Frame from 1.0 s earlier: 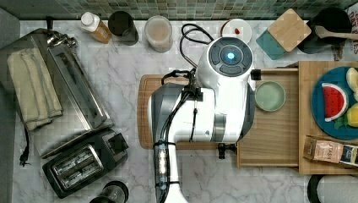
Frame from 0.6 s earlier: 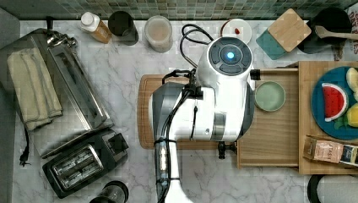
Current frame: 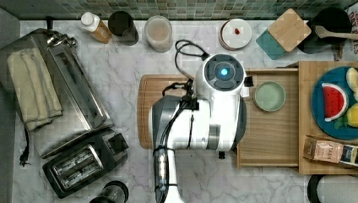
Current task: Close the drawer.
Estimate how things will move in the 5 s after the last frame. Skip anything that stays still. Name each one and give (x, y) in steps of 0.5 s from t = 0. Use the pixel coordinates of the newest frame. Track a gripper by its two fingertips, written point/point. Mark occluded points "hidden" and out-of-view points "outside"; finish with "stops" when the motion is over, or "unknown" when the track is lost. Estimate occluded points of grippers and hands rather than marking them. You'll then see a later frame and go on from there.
wooden drawer with black handle: (266, 117) (266, 117) (266, 117) (266, 117) (266, 117) (266, 117) (266, 117) (274, 117) (281, 117) (302, 117) (320, 117)
small green bowl: (270, 96) (270, 96) (270, 96) (270, 96) (270, 96) (270, 96) (270, 96) (277, 96) (284, 96) hidden hidden
gripper: (204, 102)/(200, 99) (195, 112)/(190, 110) (189, 104)/(184, 103) (186, 105)/(181, 105) (189, 112)/(185, 112) (197, 122)/(193, 122) (207, 122)/(203, 123) (220, 124)/(216, 124) (232, 120)/(228, 121) (252, 113)/(248, 114) (274, 114)/(269, 114)

